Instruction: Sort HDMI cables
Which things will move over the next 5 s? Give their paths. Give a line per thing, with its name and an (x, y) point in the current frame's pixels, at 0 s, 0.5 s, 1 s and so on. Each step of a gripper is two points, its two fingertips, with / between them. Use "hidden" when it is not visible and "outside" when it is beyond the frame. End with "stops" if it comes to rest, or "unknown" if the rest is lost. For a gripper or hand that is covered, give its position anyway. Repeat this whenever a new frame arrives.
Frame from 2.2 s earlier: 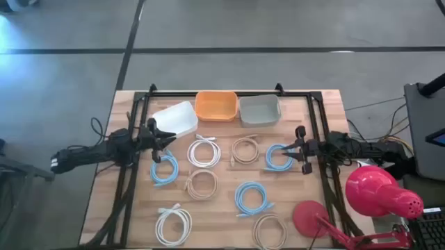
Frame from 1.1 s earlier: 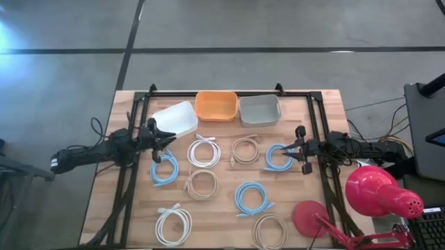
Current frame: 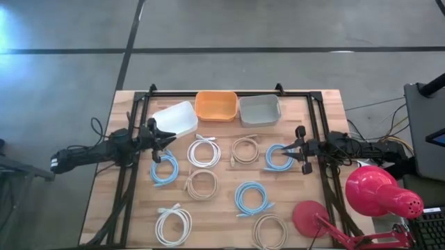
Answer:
robot's right gripper: (282, 153)/(281, 150) (282, 153)/(281, 150) (282, 153)/(281, 150) (282, 153)/(281, 150) (282, 153)/(281, 150) (282, 153)/(281, 150) (282, 153)/(281, 150) (282, 153)/(281, 150) (282, 153)/(281, 150) (290, 146)/(289, 143) (286, 136)/(286, 131)

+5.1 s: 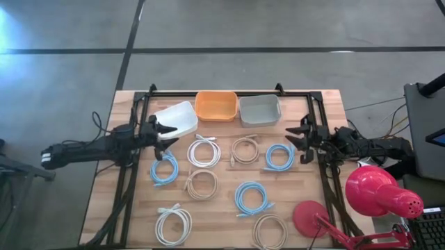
blue coiled cable: (164, 169) (164, 169) (164, 169) (164, 169) (164, 169) (166, 165) (175, 143) (179, 119) (174, 111) (172, 116) (176, 123)
robot's left gripper: (178, 130)/(180, 139) (188, 136)/(189, 146) (186, 151)/(186, 160) (173, 162)/(175, 170) (170, 174)/(173, 181) (171, 175)/(172, 179) (181, 158)/(181, 160) (181, 129)/(181, 131) (178, 124)/(179, 125) (179, 124)/(181, 127) (183, 118)/(187, 125)
robot's right gripper: (285, 135)/(285, 129) (258, 141)/(259, 133) (242, 143)/(244, 136) (238, 144)/(240, 137) (241, 138)/(242, 130) (242, 131)/(244, 123) stops

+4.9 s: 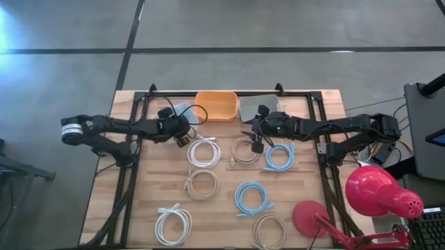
white coiled cable: (204, 152) (204, 152) (204, 152) (204, 152) (204, 152) (206, 151) (208, 150) (211, 144) (223, 134) (216, 109) (216, 103)
robot's left gripper: (181, 120)/(185, 126) (192, 115)/(195, 122) (200, 142)/(201, 150) (198, 157)/(197, 165) (195, 158)/(195, 165) (199, 157)/(197, 165) (201, 160)/(200, 165) (210, 159)/(210, 160) (220, 146)/(220, 147) (214, 119)/(214, 120) (218, 117)/(218, 118)

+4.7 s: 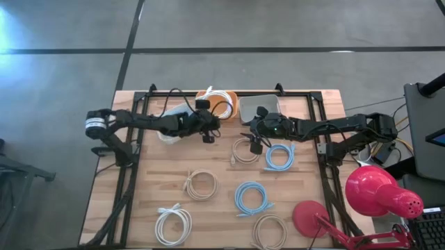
white coiled cable: (216, 103) (216, 103) (215, 103) (215, 103) (213, 101) (209, 98) stops
robot's left gripper: (217, 117)/(217, 117) (218, 117)/(219, 118) (217, 112)/(218, 118) (216, 110)/(218, 117) (217, 113)/(217, 114) (214, 109)/(215, 109) (214, 103)/(215, 103) (214, 106)/(215, 107) (211, 105)/(214, 111) (216, 105)/(220, 114) (212, 132)/(212, 141)

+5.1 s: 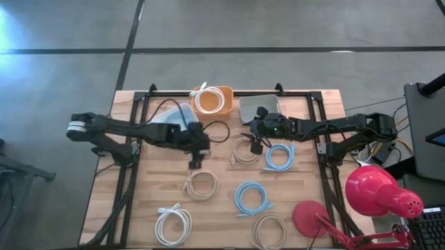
white coiled cable: (173, 226) (173, 226) (173, 226) (173, 223) (179, 205) (190, 169) (203, 126) (210, 100) stops
beige coiled cable: (202, 184) (202, 184) (202, 184) (202, 184) (206, 179) (208, 176) stops
robot's left gripper: (209, 143)/(209, 152) (193, 183)/(192, 193) (178, 203)/(178, 213) (176, 204)/(175, 213) (184, 195)/(184, 197) (197, 147)/(197, 150) (207, 91)/(208, 94) (201, 87)/(203, 89) (202, 85)/(204, 87) (204, 89)/(207, 92) (203, 82)/(208, 89)

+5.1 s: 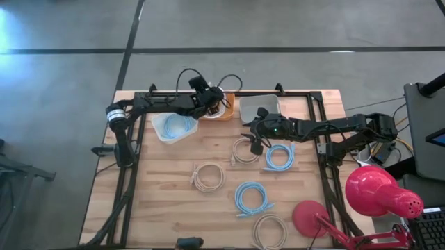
beige coiled cable: (245, 150) (245, 150) (245, 150) (245, 150) (245, 150) (245, 150) (246, 143) (247, 131) (249, 122) (252, 116) (254, 110)
robot's left gripper: (205, 84)/(209, 92) (207, 88)/(211, 96) (208, 109)/(212, 118) (206, 131)/(208, 140) stops
robot's right gripper: (241, 134)/(243, 126) (241, 134)/(243, 127) (240, 140)/(241, 132) (240, 148)/(241, 143) (241, 162)/(242, 157) (240, 163)/(240, 160) (245, 162)/(245, 162) (245, 150)/(244, 149) (248, 115)/(249, 114) (252, 113)/(252, 113) (247, 114)/(248, 112)

